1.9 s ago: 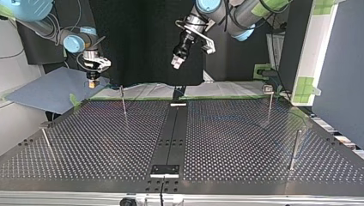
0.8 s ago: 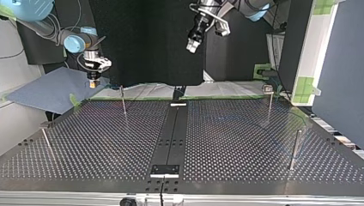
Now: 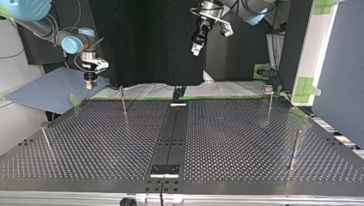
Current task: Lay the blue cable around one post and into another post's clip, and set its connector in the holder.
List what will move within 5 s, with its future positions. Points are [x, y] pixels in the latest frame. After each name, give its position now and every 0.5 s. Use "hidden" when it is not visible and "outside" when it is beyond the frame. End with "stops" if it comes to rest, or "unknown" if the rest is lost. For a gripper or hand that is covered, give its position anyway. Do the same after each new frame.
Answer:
blue cable: [211, 117] [207, 117] [204, 116] [200, 115] [197, 113] [194, 111] [191, 110] stops
robot's right gripper: [92, 85] [85, 89] [79, 95] [79, 103] [74, 112] [62, 112] [48, 109] [43, 110] [45, 112] [49, 113] [51, 115]

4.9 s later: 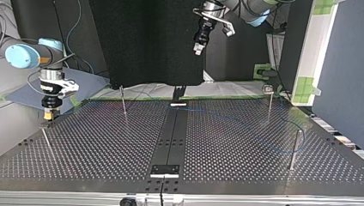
robot's right gripper: [52, 114] [47, 117] [53, 116] [50, 118] [45, 120] [47, 116] [47, 117] [49, 118] [49, 120] [47, 120] [44, 120]

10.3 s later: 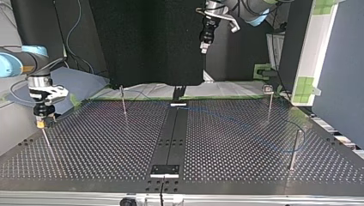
robot's right gripper: [46, 122] [46, 122] [46, 123] [46, 123] [46, 123] [43, 122] [42, 122] [41, 121] [38, 120] [35, 119] [32, 112]

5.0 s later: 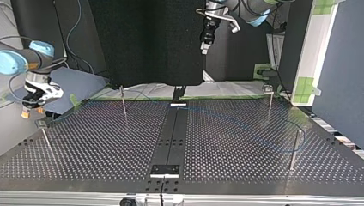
robot's left gripper: [203, 51] [203, 51] [204, 51] [211, 53] [215, 54] [215, 54] [215, 56] [219, 57] stops
robot's right gripper: [32, 112] [44, 105] [65, 98] [83, 93] [101, 93] [114, 90] [134, 78] [149, 70] [146, 66] stops

